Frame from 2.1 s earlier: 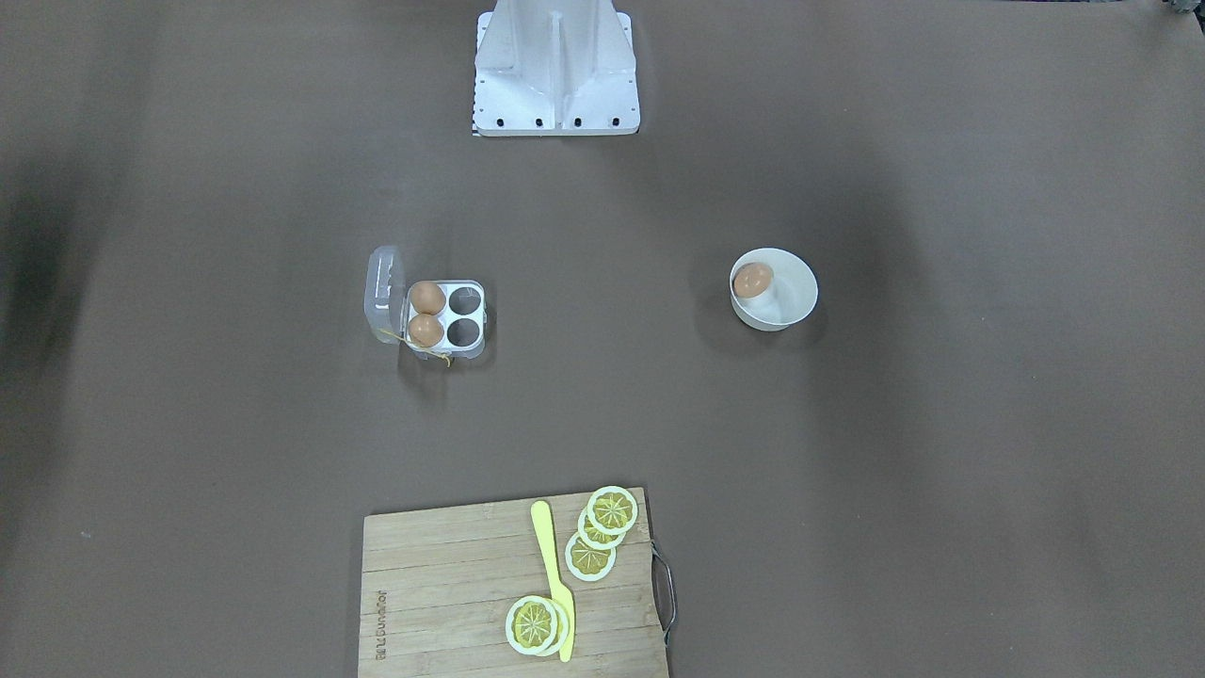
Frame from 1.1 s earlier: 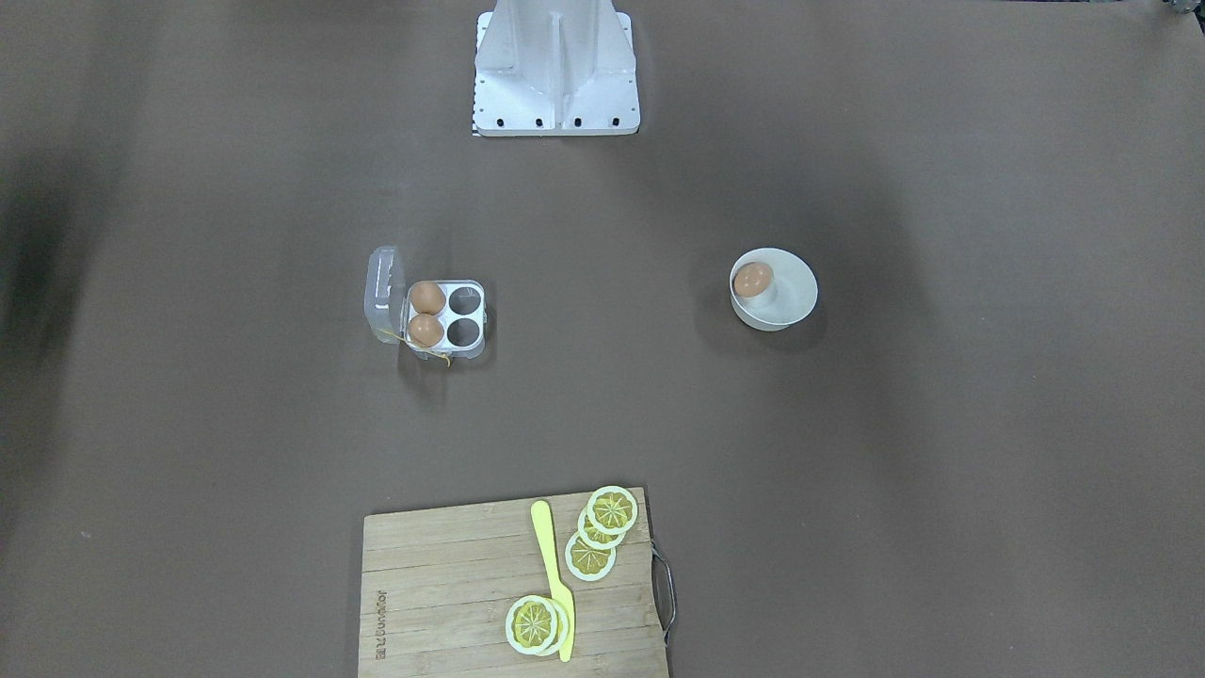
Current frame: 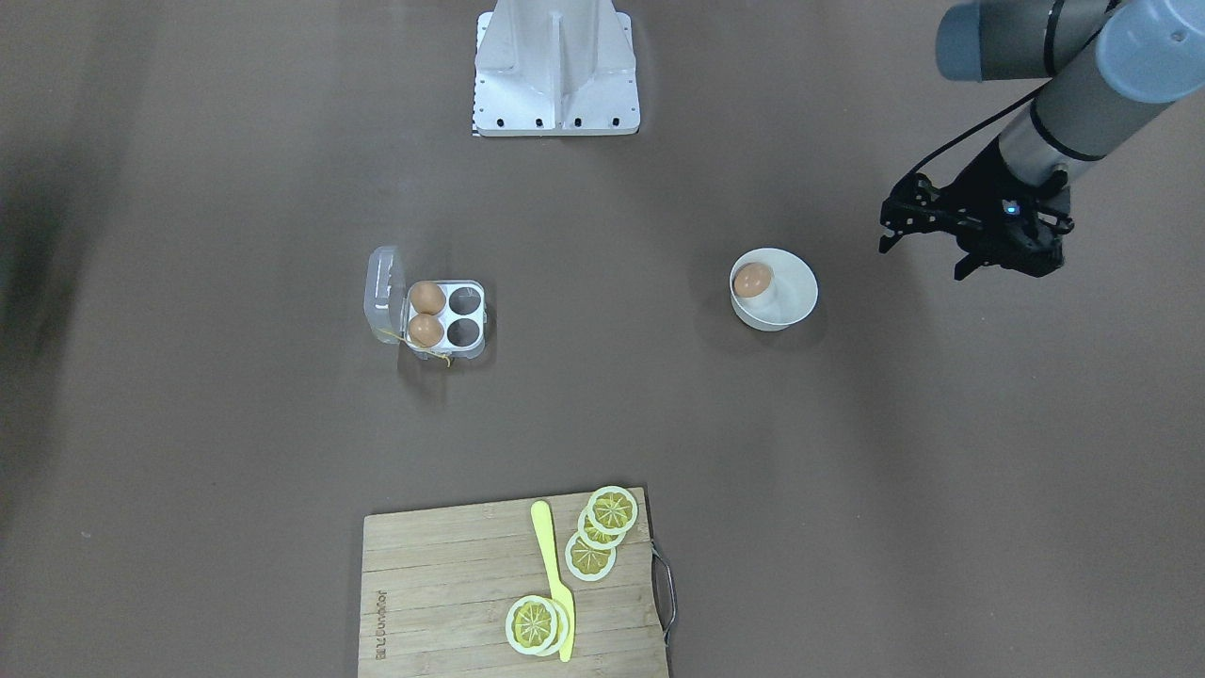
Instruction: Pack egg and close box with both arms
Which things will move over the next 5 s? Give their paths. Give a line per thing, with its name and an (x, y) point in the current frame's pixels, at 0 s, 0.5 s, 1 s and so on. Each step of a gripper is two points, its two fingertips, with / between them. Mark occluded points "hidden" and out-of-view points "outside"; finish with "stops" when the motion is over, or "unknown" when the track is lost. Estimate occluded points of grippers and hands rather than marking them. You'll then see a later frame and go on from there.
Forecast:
robot's left gripper: (955, 274)/(886, 248) (856, 261)/(791, 237) (821, 267)/(762, 245) (805, 284)/(753, 264) (799, 294)/(753, 275) (790, 289)/(744, 270) (780, 284)/(741, 267) (775, 280)/(737, 263) (771, 282)/(734, 265) stops

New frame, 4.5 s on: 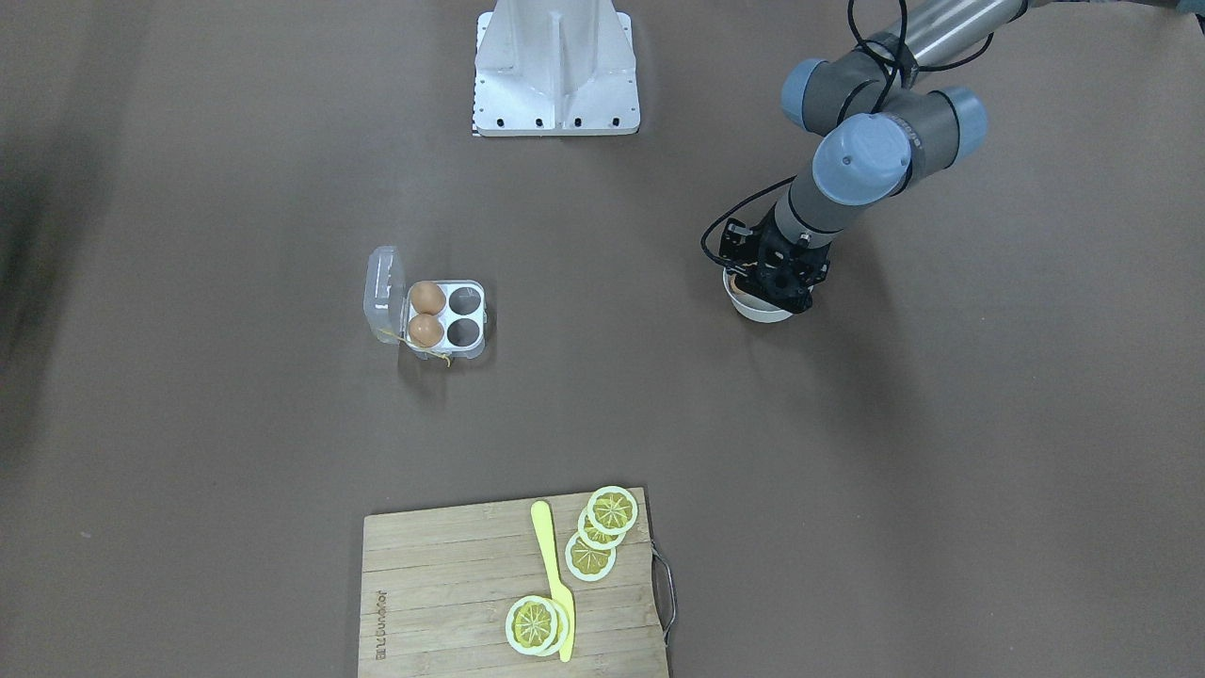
brown egg: (744, 281) hidden hidden hidden (716, 291) (634, 300) (551, 309) (513, 315) (485, 320) (465, 325) (466, 327)
robot's left gripper: (768, 286)/(733, 270) (766, 285)/(736, 272) (765, 286)/(738, 273) (774, 290)/(745, 277) (739, 295)/(708, 281) (660, 313)/(628, 298) (567, 322)/(534, 307) (508, 313)/(475, 299) (486, 324)/(453, 311) (482, 331)/(450, 319) (485, 337)/(453, 325)

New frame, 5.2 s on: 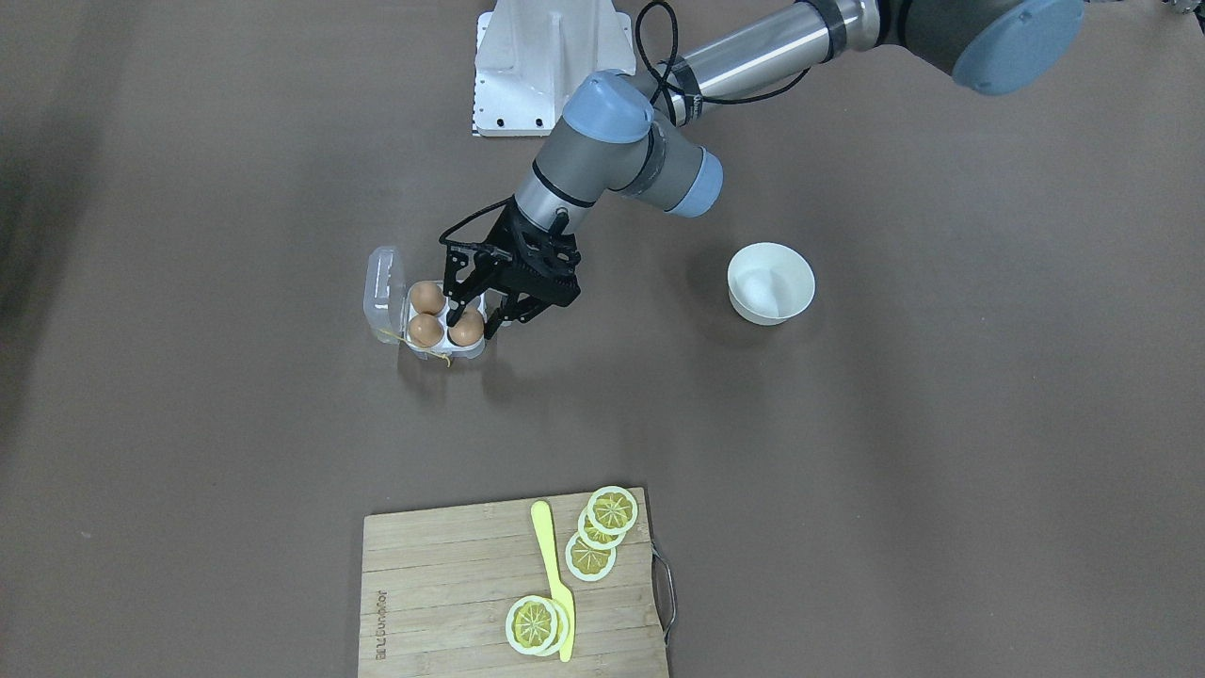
robot's left gripper: (484, 335)/(452, 324) (480, 325)/(448, 313) (482, 322)/(439, 306) (493, 322)/(430, 298) (548, 336)/(486, 310) (686, 365)/(626, 339) (830, 389)/(771, 358) (968, 401)/(909, 368) (1060, 405)/(996, 370) (1076, 403)/(1012, 368) (1077, 403)/(1012, 368)
robot's right gripper: outside outside outside outside outside outside (117, 326)/(76, 353) (277, 308)/(248, 339) (361, 293)/(338, 323) (385, 292)/(362, 321) (406, 287)/(381, 319)

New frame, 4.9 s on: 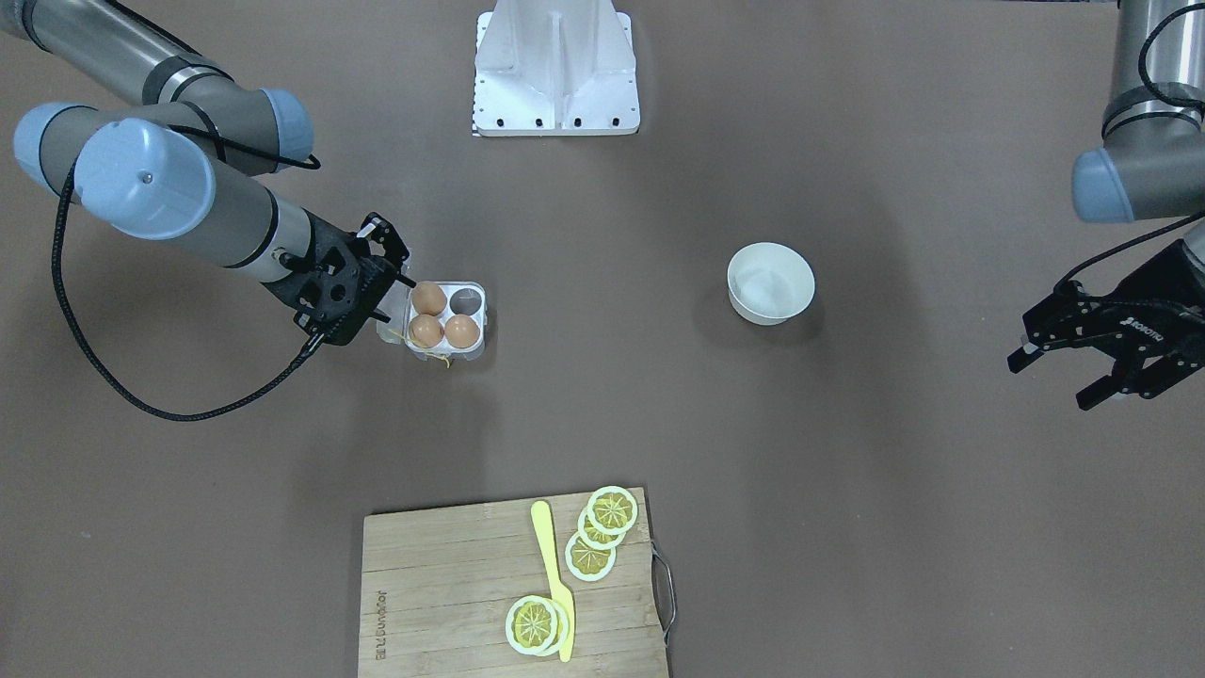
robot's left gripper: (1077, 403)/(1012, 368) (1076, 403)/(1011, 368) (1074, 402)/(1009, 367) (1072, 402)/(1007, 367) (1071, 402)/(1007, 367) (1071, 402)/(1006, 367) (1069, 402)/(1005, 367) (1087, 399)/(1022, 366) (1194, 381)/(1123, 354) outside outside
robot's right gripper: (403, 288)/(379, 319) (411, 281)/(380, 320) (367, 294)/(332, 332) (316, 312)/(291, 336) (342, 303)/(323, 320) (374, 293)/(355, 312) (410, 283)/(389, 306) (364, 295)/(317, 336) (164, 337)/(84, 377) (0, 371)/outside outside

